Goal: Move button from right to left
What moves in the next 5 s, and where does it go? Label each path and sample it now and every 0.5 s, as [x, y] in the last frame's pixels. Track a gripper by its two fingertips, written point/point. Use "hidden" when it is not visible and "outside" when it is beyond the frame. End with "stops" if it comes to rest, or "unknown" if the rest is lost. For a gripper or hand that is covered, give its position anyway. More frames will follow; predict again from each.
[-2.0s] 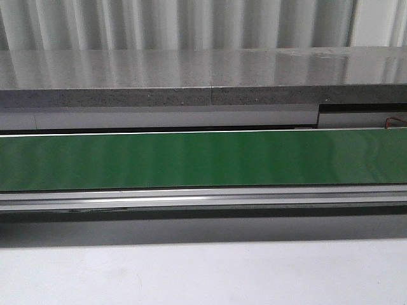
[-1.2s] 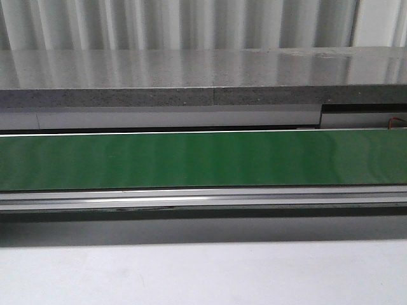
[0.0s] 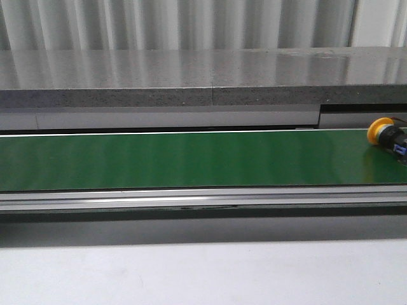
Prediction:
yellow push button switch: [401, 144] [381, 144] [358, 145] [334, 145] [310, 146] [286, 146] [262, 147] [238, 147] [213, 148] [189, 148] [164, 149]
robot's left gripper: outside outside outside outside outside outside outside outside outside [40, 120]/[101, 107] [133, 130]/[190, 128]

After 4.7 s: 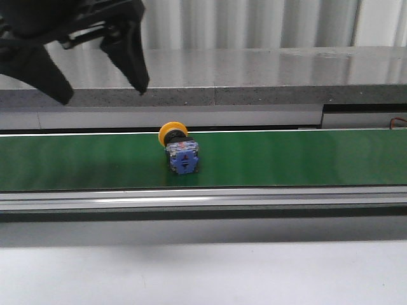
yellow push button switch: [179, 149] [154, 149] [135, 149] [101, 99] hidden hidden hidden hidden hidden hidden hidden
robot's left gripper: [84, 121]/[142, 114] [132, 142]/[188, 142] [122, 170]/[177, 174] [121, 161]/[148, 165] outside/[15, 38] outside outside outside outside outside outside

